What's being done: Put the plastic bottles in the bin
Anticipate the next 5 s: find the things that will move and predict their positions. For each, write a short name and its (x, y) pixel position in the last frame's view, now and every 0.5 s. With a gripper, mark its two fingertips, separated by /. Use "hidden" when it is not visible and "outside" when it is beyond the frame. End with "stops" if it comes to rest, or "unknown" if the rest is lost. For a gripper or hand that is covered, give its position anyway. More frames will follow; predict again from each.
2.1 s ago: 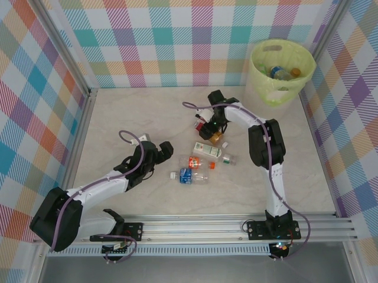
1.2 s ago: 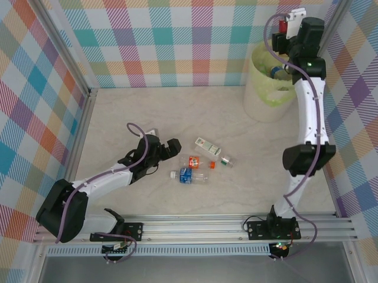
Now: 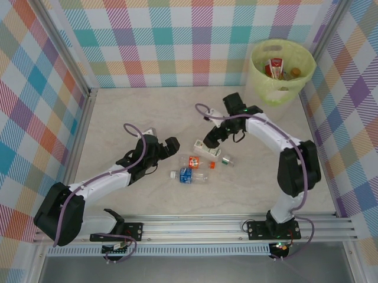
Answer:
clear bottle with white label: (213, 153) (213, 152) (214, 146) (226, 129) (251, 97) (283, 61) (298, 52) (287, 52) (264, 61) stops
clear bottle with blue label: (190, 176) (190, 178) (184, 189) (191, 195) (203, 203) (204, 212) (201, 216) stops
robot's left gripper: (158, 149)/(175, 142) (157, 151)/(174, 143) (157, 152)/(174, 144) (160, 182)/(178, 175) (180, 193)/(199, 201) (196, 188)/(214, 202) (192, 187)/(209, 201) (184, 181)/(203, 193) (161, 175)/(182, 176) (144, 178)/(163, 169) (143, 181)/(160, 170)
robot's right gripper: (205, 142)/(215, 130) (201, 155)/(209, 143) (204, 152)/(209, 143) (211, 125)/(220, 118) (254, 79)/(266, 77) (279, 46)/(291, 47) (294, 39)/(307, 45) (293, 26)/(307, 34) (256, 59)/(277, 59) (210, 176)/(215, 156) (204, 221)/(200, 198)

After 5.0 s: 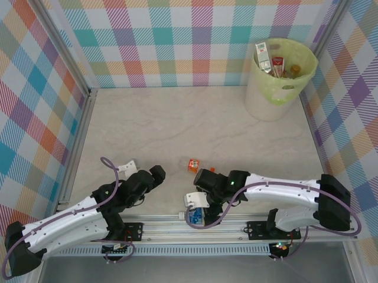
clear bottle with blue label: (200, 215) (200, 213) (201, 191) (230, 104) (256, 60) hidden hidden (297, 70) stops
clear bottle with orange label: (196, 166) (196, 166) (196, 166) (196, 166) (196, 166) (196, 166) (196, 166) (196, 166) (196, 166) (196, 165) (197, 158)
robot's left gripper: (143, 181)/(160, 170) (142, 182)/(159, 171) (143, 180)/(160, 169) (147, 168)/(163, 158) (148, 162)/(165, 153) (152, 161)/(169, 152) (153, 163)/(170, 154) (154, 164)/(171, 153) (148, 166)/(165, 154) (145, 167)/(161, 154) (145, 167)/(161, 154)
robot's right gripper: (204, 221)/(199, 198) (198, 219)/(194, 199) (198, 200)/(198, 186) (218, 103)/(230, 95) (274, 42)/(289, 42) (290, 48)/(313, 50) (264, 62)/(289, 61) (210, 133)/(223, 120) (189, 170)/(194, 153) (190, 176)/(193, 161) (189, 168)/(191, 158)

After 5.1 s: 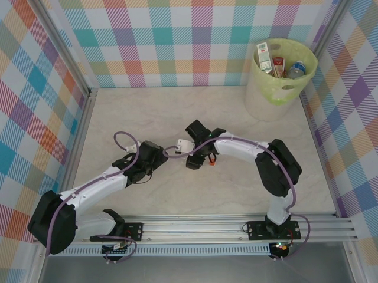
clear bottle with white label: (266, 61) (266, 61) (266, 61) (266, 61) (266, 61) (266, 61) (272, 63) (279, 64) (286, 66) (290, 68) (285, 68)
clear bottle with orange label: (197, 156) (239, 100) (273, 62) hidden hidden hidden hidden hidden hidden (288, 54) (287, 56)
robot's left gripper: (145, 167)/(161, 154) (144, 167)/(160, 154) (143, 167)/(160, 154) (144, 168)/(160, 155) (145, 170)/(161, 157) (145, 170)/(162, 157) (146, 171)/(162, 158) (145, 171)/(161, 157) (143, 168)/(159, 155) (118, 161)/(133, 145) (120, 160)/(136, 146)
robot's right gripper: (189, 164)/(192, 154) (225, 97)/(234, 91) (292, 31)/(306, 32) (284, 44)/(296, 48) (292, 36)/(308, 39) (276, 42)/(299, 44) (256, 47)/(277, 48) (263, 46)/(276, 48) (290, 46)/(308, 56) (309, 51)/(332, 62) (295, 46)/(316, 53)

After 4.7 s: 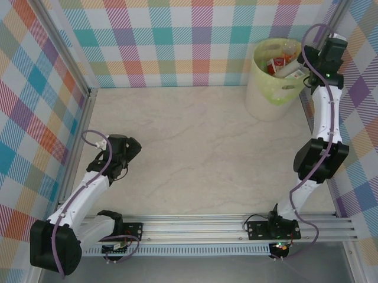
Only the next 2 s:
clear bottle with white label: (291, 70) (282, 68) (273, 67) stops
robot's left gripper: (117, 160)/(133, 145) (118, 159)/(135, 146) (98, 152)/(115, 139) (112, 147)/(132, 142) (117, 144)/(137, 141)
robot's right gripper: (307, 52)/(329, 60) (294, 50)/(315, 57) (288, 59)/(311, 66) (257, 138)/(274, 142) (253, 138)/(271, 141)

